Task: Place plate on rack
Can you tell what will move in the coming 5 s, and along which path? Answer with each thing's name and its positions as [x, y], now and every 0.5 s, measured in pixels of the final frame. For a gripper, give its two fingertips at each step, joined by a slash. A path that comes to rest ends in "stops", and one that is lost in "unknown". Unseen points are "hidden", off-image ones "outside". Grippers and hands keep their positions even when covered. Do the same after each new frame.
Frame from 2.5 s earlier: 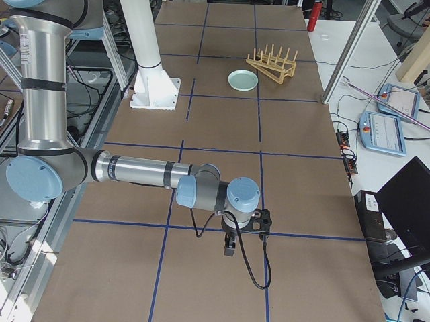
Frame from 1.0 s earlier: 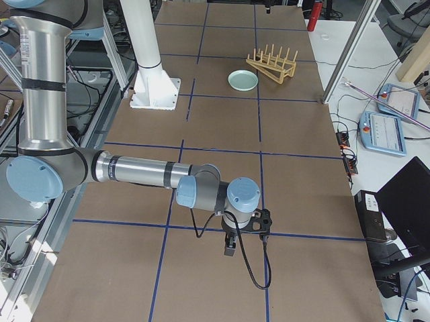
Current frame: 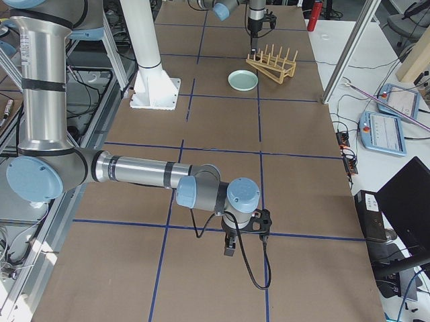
pale green plate: [243, 80] [243, 80] [243, 80] [243, 80] [243, 80] [241, 80] [240, 80] [239, 80] [242, 65] [247, 47] [254, 31]
robot's left gripper: [252, 47]/[252, 56] [243, 71]/[243, 81] [240, 81]/[240, 91] [239, 84]/[239, 93] [239, 86]/[239, 93] [239, 89]/[239, 92] [238, 90]/[238, 92] [238, 91]/[238, 92] [239, 87]/[239, 88] [244, 60]/[244, 60] [256, 30]/[256, 30]

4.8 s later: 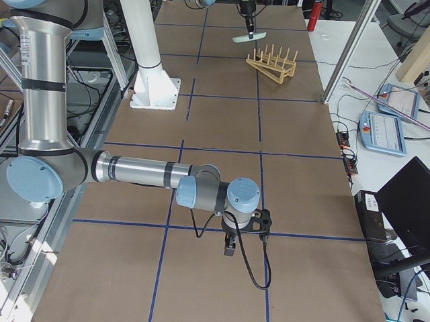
pale green plate: [249, 38] [261, 22] [276, 17] [293, 17] [295, 23] [291, 30] [287, 37] [286, 41] [286, 45] stops
robot's left gripper: [251, 42]/[251, 42] [264, 19]/[264, 19] [278, 4]/[279, 4] [298, 3]/[298, 2] [305, 9]/[305, 9] [296, 19]/[296, 19] [289, 26]/[289, 26] [286, 32]/[286, 32] [286, 37]/[287, 37] stops

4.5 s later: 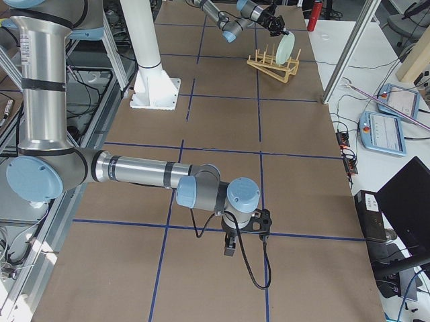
robot's left gripper: [287, 38]/[288, 37] [288, 36]/[288, 36] [290, 35]/[290, 35] [292, 36]/[292, 36] [292, 38]/[292, 37] [291, 40]/[293, 36] [289, 40]/[295, 29] [285, 34]/[290, 27] [274, 24]/[275, 25] [271, 12]/[268, 19] [270, 2]/[265, 10]

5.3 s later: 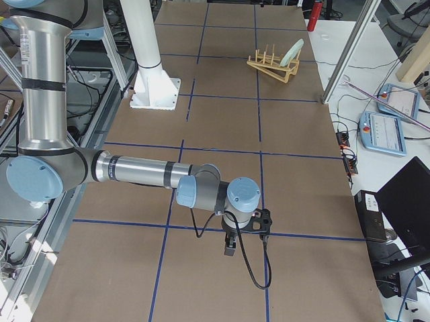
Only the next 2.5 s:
robot's left gripper: [266, 3]/[261, 10] [257, 1]/[254, 7] outside/[247, 2] outside/[244, 1] stops

